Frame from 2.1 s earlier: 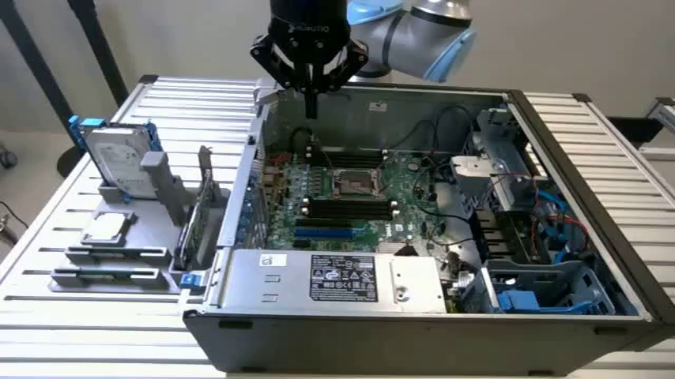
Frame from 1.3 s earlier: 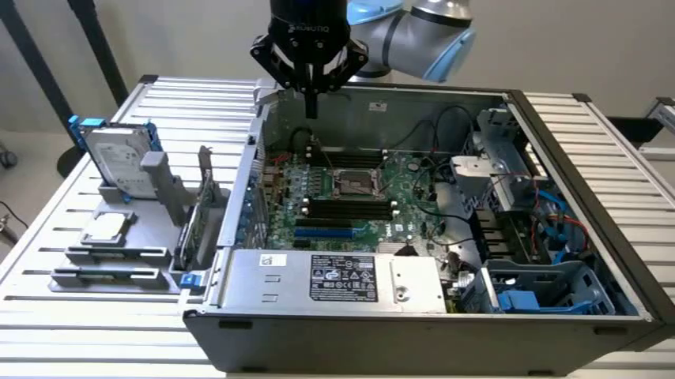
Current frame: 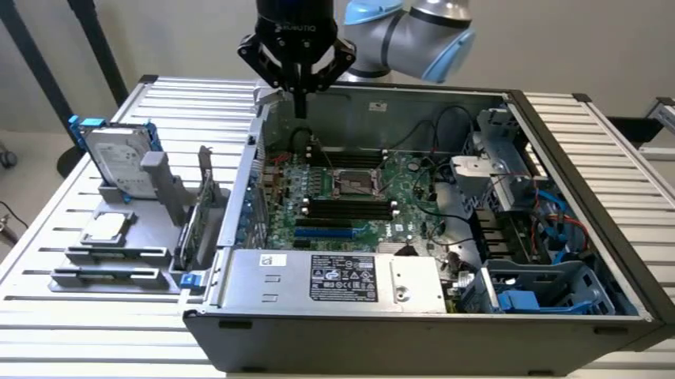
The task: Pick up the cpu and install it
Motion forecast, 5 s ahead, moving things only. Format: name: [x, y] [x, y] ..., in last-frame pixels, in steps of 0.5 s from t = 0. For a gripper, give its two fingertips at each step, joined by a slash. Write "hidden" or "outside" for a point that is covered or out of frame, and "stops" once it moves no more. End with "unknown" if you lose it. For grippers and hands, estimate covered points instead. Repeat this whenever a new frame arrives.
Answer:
gripper: [302, 120]/[301, 120] [284, 119]/[283, 119] [266, 119]/[266, 119] [248, 118]/[248, 118] [230, 118]/[230, 118] [212, 117]/[212, 117] [194, 117]/[194, 117] [176, 117]/[176, 117] [158, 116]/[158, 116] [140, 116]/[139, 116] [122, 117]/[121, 117]

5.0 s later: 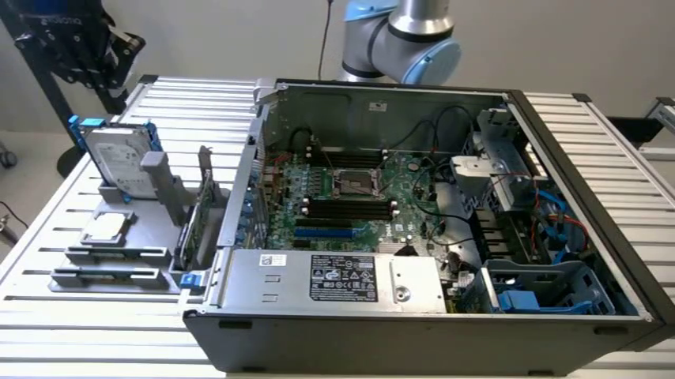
gripper: [122, 117]/[121, 117] [104, 119]/[103, 119] [86, 122]/[86, 122] [69, 125]/[69, 124] [66, 125]/[66, 125] [66, 125]/[66, 125] [66, 125]/[66, 125] [74, 126]/[58, 124] [81, 127]/[50, 125] [84, 136]/[45, 133] [83, 146]/[44, 144]

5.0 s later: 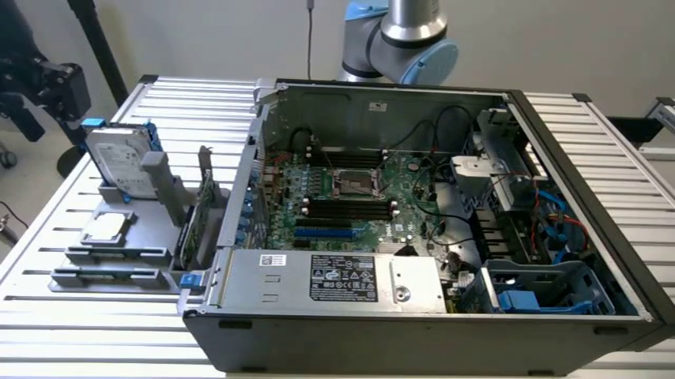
gripper: [83, 146]/[44, 144] [86, 152]/[47, 150] [90, 157]/[50, 156] [93, 162]/[53, 162] [96, 166]/[57, 167] [99, 171]/[60, 172] [102, 176]/[64, 177] [105, 181]/[67, 182] [106, 186]/[69, 187] [108, 189]/[71, 190] [110, 193]/[73, 194]

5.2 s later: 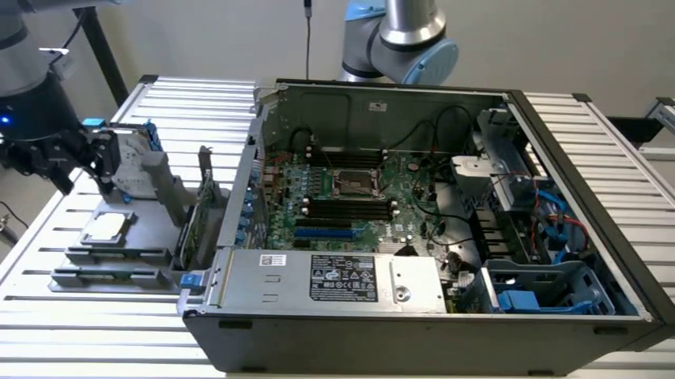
gripper: [111, 196]/[75, 196] [113, 202]/[77, 202] [115, 207]/[79, 207] [116, 210]/[80, 210] [118, 214]/[83, 213] [120, 218]/[86, 217] [122, 221]/[88, 220] [123, 224]/[90, 222] stops

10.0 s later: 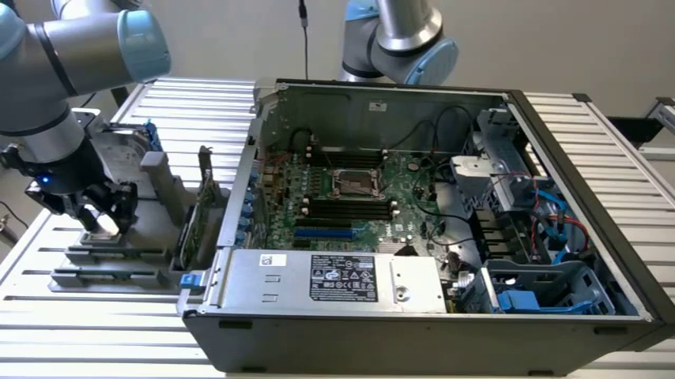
silver square CPU: [107, 227] [107, 227] [104, 222] [99, 213] [94, 203] [93, 193] [94, 181] [101, 169] [108, 156] [115, 144] [120, 134]
gripper: [126, 232]/[97, 231] [126, 232]/[98, 231] [124, 229]/[95, 227] [119, 220]/[89, 219] [117, 211]/[86, 210] [116, 201]/[84, 200] [115, 191]/[82, 189] [118, 180]/[84, 178] [125, 168]/[90, 166] [135, 156]/[99, 154] [147, 143]/[109, 140]

